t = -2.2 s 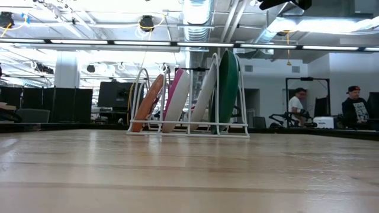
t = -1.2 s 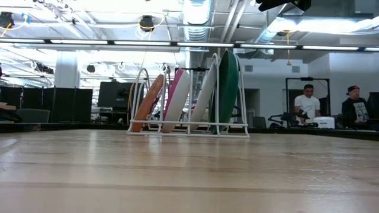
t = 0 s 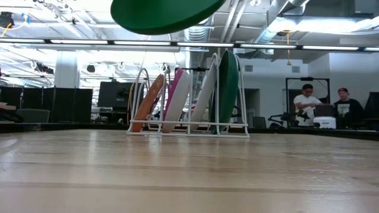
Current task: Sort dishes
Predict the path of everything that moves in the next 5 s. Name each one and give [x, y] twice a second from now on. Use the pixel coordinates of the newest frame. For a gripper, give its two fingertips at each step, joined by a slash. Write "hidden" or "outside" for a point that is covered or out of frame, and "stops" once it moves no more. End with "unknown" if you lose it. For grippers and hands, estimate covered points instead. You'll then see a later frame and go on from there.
green plate: [169, 2] [170, 4] [170, 5] [169, 6] [168, 7] [172, 4] [177, 4] [188, 13] [198, 18] stops

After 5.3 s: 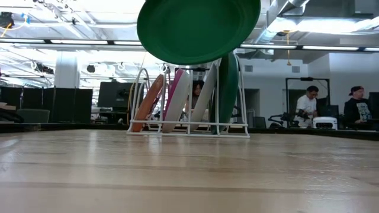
green plate: [199, 18] [198, 18] [193, 19] [167, 12] [178, 0] [201, 0] [205, 6] [204, 15] [210, 37] [217, 58] [222, 70]
white wire dish rack: [188, 102] [188, 102] [188, 102] [188, 102] [188, 102] [188, 102] [188, 102] [189, 102] [193, 102] [196, 102] [196, 102]
robot's left gripper: outside [159, 2]/[161, 0] [161, 3]/[161, 3] outside outside outside outside outside [196, 1]/[196, 2] [206, 23]/[206, 25] [212, 27]/[211, 31]
robot's right gripper: outside outside outside outside [264, 1]/outside [283, 2]/[286, 2] outside stops

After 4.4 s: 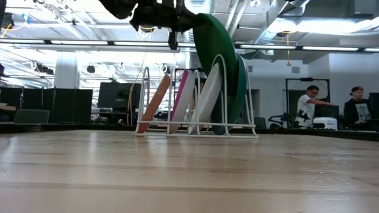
green plate: [216, 56] [221, 69] [224, 76] [224, 82] [224, 88] [224, 91] stops
robot's left gripper: [204, 21]/[204, 21] [211, 26]/[211, 29] [218, 33]/[217, 36] [217, 37]/[217, 44] [218, 38]/[217, 47] [210, 42]/[208, 51] [199, 37]/[198, 41] [187, 26]/[186, 24] [160, 16]/[161, 7] [142, 59]/[144, 52] [144, 76]/[145, 70]
robot's right gripper: outside outside outside outside outside/[286, 0] outside/[286, 1] outside/[286, 1] [284, 0]/[286, 1] [287, 7]/[288, 8] [279, 19]/[281, 19] [279, 23]/[280, 23]

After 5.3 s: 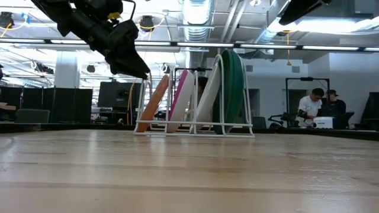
robot's left gripper: [145, 78]/[148, 73] [140, 78]/[142, 73] [113, 42]/[113, 35] [91, 29]/[91, 29] [100, 56]/[100, 56] [99, 58]/[99, 58] [97, 58]/[97, 58] [97, 62]/[97, 62] stops
robot's right gripper: [278, 23]/[280, 23] [277, 21]/[278, 23] [271, 14]/[271, 14] [285, 21]/[285, 21] [282, 43]/[282, 43] [281, 38]/[281, 38] [289, 61]/[289, 61] [291, 55]/[291, 55] [292, 57]/[292, 57] [292, 56]/[292, 56] [299, 48]/[299, 48]

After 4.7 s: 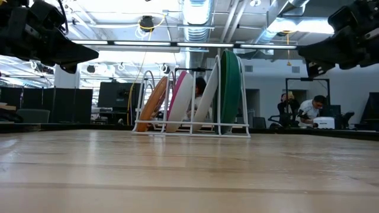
robot's left gripper: [97, 62]/[97, 62] [96, 62]/[96, 62] [96, 62]/[96, 62] [96, 62]/[96, 62] [96, 64]/[96, 64] [97, 64]/[97, 64] [98, 56]/[98, 56] [96, 50]/[96, 50] [98, 55]/[98, 55] stops
robot's right gripper: [298, 51]/[298, 51] [300, 49]/[300, 49] [303, 43]/[303, 43] [312, 38]/[312, 38] [308, 43]/[308, 43] [301, 52]/[301, 52] stops

